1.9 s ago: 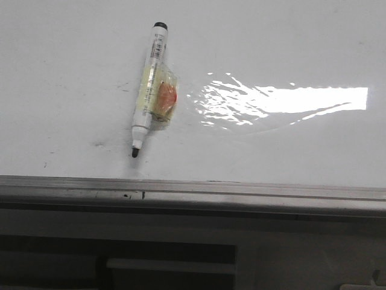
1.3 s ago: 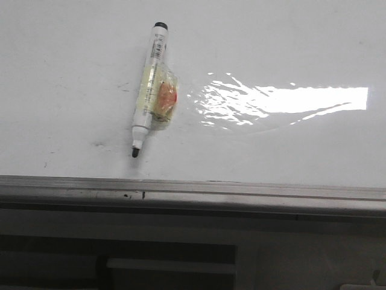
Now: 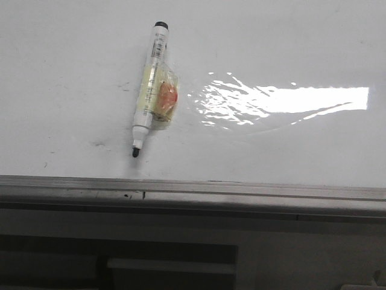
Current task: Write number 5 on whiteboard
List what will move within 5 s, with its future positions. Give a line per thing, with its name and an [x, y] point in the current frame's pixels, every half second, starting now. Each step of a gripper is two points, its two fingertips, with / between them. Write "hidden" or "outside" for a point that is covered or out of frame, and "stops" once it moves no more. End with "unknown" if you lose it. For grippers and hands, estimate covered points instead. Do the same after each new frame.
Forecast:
white marker with taped red magnet: [151, 91] [151, 91] [156, 91] [171, 70] [181, 58] [182, 60] [178, 46] [265, 27] [317, 21] [298, 31] [280, 41]
left gripper: outside [145, 105]/[95, 37] [159, 123]/[143, 66] [164, 122]/[159, 77] [163, 114]/[153, 69] [163, 115]/[155, 68] [172, 115]/[155, 48] outside outside outside outside
right gripper: outside outside outside outside [194, 60]/[200, 40] [186, 74]/[192, 53] [178, 68]/[185, 47] [263, 45]/[268, 25] [312, 36]/[315, 17] [290, 45]/[294, 27] [268, 53]/[274, 36]

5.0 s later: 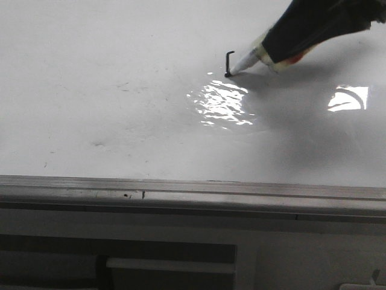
white marker with taped red magnet: [280, 41] [304, 62] [271, 124] [291, 5] [280, 27] [292, 36] hidden [247, 40] [240, 66] [244, 74] [242, 80]
left gripper: outside outside outside outside outside outside outside [195, 106]/[165, 36] [229, 130]/[209, 77] [233, 130]/[220, 89] [227, 141]/[212, 105]
right gripper: [268, 53]/[274, 36] [294, 72]/[300, 56] [261, 141]/[270, 118] [282, 13]/[288, 0] [268, 35]/[275, 20] [279, 43]/[286, 27] outside [242, 59]/[247, 31] [235, 88]/[232, 56] [239, 101]/[234, 68] [216, 51]/[244, 35]

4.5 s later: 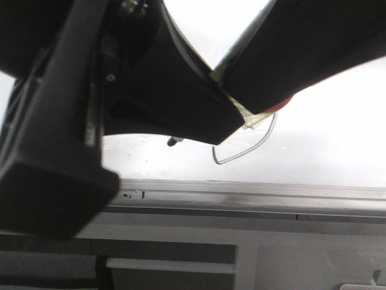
white marker with taped red magnet: [244, 74] [242, 80] [154, 36] [167, 46] [169, 45] [170, 48] stops
left gripper: [233, 130]/[220, 89] [227, 141]/[212, 105] [164, 77]/[151, 25] [181, 83]/[190, 24] [187, 80]/[198, 14] [197, 77]/[203, 10] outside outside outside outside outside
right gripper: [239, 101]/[234, 68] [216, 51]/[244, 35] outside outside outside outside outside outside outside outside outside

